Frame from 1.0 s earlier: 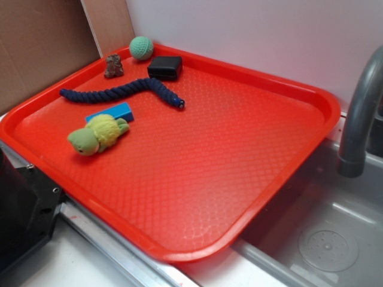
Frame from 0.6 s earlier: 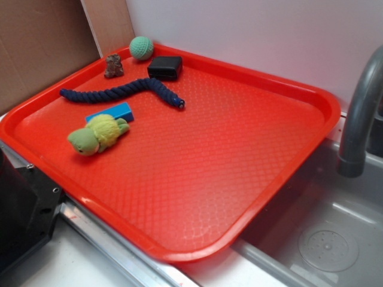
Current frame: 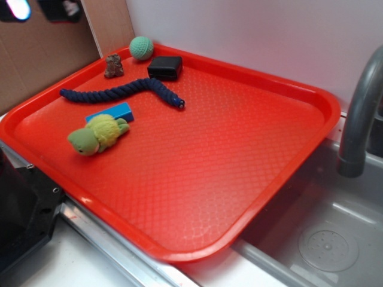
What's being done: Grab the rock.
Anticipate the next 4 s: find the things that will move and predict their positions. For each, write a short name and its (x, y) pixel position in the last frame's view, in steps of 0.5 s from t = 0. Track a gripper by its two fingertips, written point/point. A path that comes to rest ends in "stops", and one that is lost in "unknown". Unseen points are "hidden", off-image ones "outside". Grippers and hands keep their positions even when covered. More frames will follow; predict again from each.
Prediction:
brown rock: (114, 66) (114, 66) (114, 66) (114, 66) (114, 66) (103, 56) (93, 45) (83, 28) (75, 1)
robot's right gripper: (29, 18)/(71, 17) (71, 35)/(112, 31) (82, 48)/(119, 45) (88, 53)/(124, 49) (93, 63)/(128, 61) (100, 64)/(127, 63) (96, 67)/(117, 66) (82, 19)/(106, 18) outside

